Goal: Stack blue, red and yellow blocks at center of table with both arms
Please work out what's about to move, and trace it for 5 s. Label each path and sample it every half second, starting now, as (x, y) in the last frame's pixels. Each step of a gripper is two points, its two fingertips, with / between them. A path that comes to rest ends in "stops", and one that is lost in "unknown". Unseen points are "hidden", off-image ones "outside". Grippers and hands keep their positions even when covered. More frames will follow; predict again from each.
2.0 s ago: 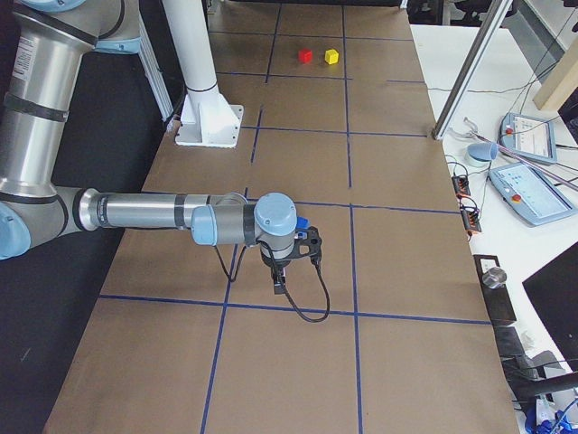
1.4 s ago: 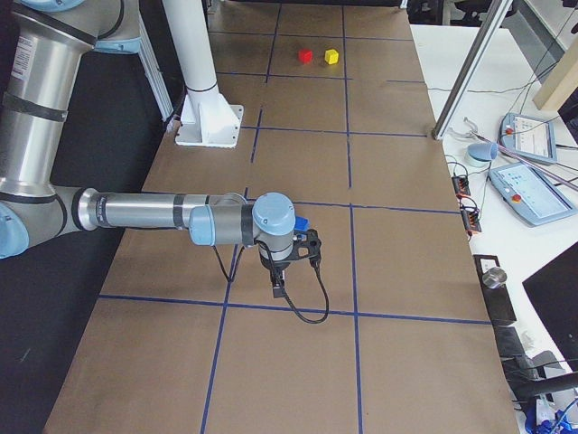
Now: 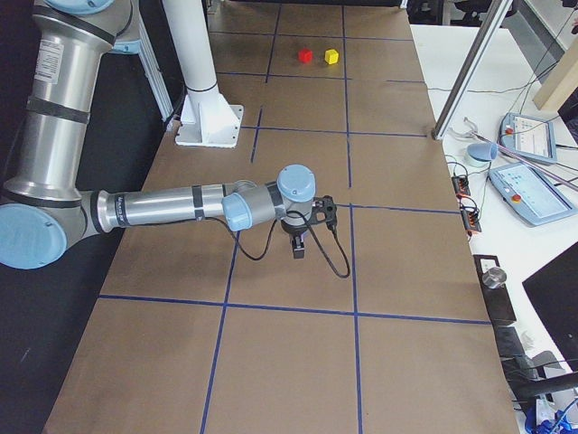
blue block: hidden hidden hidden (301, 228) (301, 228) (302, 210) (304, 179) (304, 147) (305, 123) stops
robot's right gripper: (297, 218)/(299, 245) (306, 198)/(302, 221) (305, 207)/(299, 228) (301, 212)/(294, 232) (299, 217)/(293, 236) (301, 211)/(297, 223) (302, 154)/(299, 165) (303, 117)/(300, 127) stops

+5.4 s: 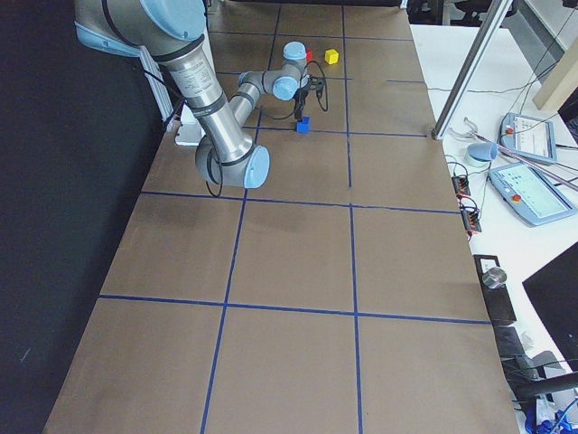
red block: (305, 56) (305, 56) (305, 56) (305, 56) (305, 56) (305, 56) (309, 62) (313, 68) hidden hidden hidden
robot's left gripper: outside outside/(306, 5) (312, 22)/(307, 28) (312, 39)/(304, 46) (310, 47)/(300, 54) (307, 51)/(298, 57) (304, 54)/(298, 58) (311, 66)/(307, 69) (310, 86)/(307, 91) (306, 105)/(302, 112) (307, 111)/(304, 119)
robot's right gripper: (302, 107)/(300, 122) (304, 96)/(301, 114) (308, 106)/(302, 126) (304, 117)/(298, 137) (303, 118)/(297, 138) (303, 118)/(297, 138) (303, 118)/(297, 138) (305, 120)/(299, 140) (308, 126)/(301, 147) (309, 131)/(301, 152) (308, 134)/(301, 154)

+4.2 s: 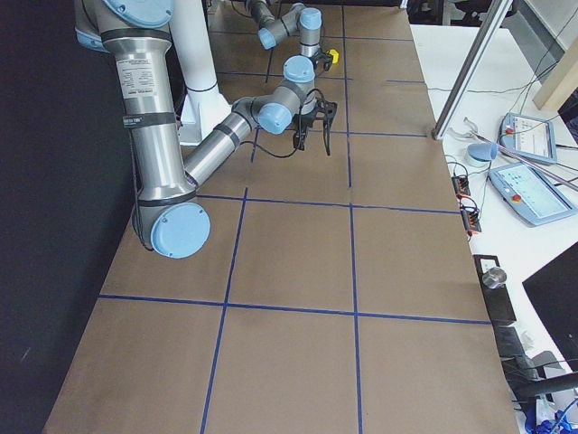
robot's left gripper: (305, 95)/(302, 101) (307, 110)/(304, 118) (307, 112)/(304, 119) (306, 111)/(303, 118) (304, 112)/(302, 119) (303, 112)/(300, 120) (303, 112)/(300, 120) (304, 107)/(299, 120) (303, 84)/(298, 95) (316, 51)/(310, 61) (324, 32)/(321, 41)

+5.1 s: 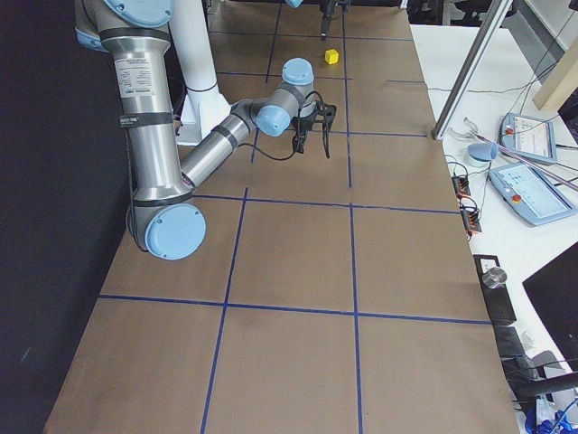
yellow block: (331, 56) (331, 56) (331, 56) (331, 56) (331, 59) (328, 71) (325, 83) (321, 93) (315, 96) hidden hidden
robot's left gripper: (324, 32)/(322, 40) (323, 38)/(327, 46) (326, 45)/(333, 52) (324, 50)/(331, 58) (325, 57)/(329, 62) (337, 55)/(339, 59) (329, 80)/(329, 85) (316, 91)/(314, 98) (307, 94)/(305, 101) (298, 99)/(296, 106) (300, 100)/(297, 108)

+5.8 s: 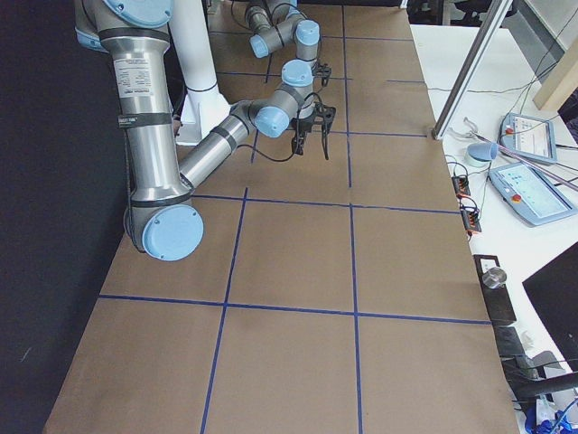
robot's left gripper: (301, 103)/(299, 110) (301, 102)/(298, 110) (302, 96)/(297, 109) (302, 75)/(298, 86) (307, 44)/(301, 54) (317, 15)/(308, 24) outside/(318, 0) outside outside stops
robot's right gripper: (308, 133)/(300, 153) (308, 134)/(300, 155) (308, 134)/(301, 154) (310, 135)/(302, 156) (312, 157)/(307, 180) (303, 201)/(304, 226) (288, 231)/(292, 259) (283, 239)/(289, 268) (284, 240)/(289, 269) (293, 246)/(299, 274) (295, 245)/(302, 273)

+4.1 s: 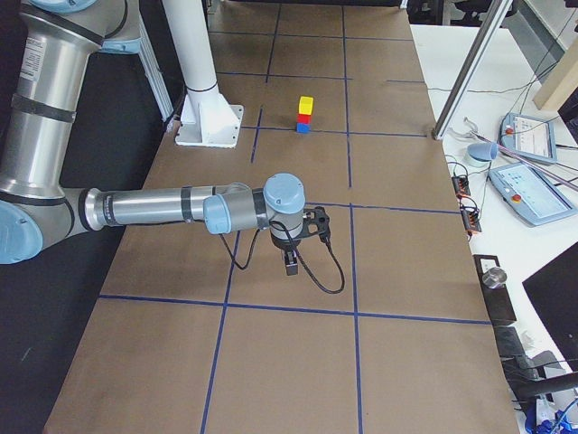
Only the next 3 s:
robot's right gripper: (284, 240)/(290, 269) (294, 246)/(300, 275) (295, 245)/(302, 273) (296, 250)/(303, 279) stops

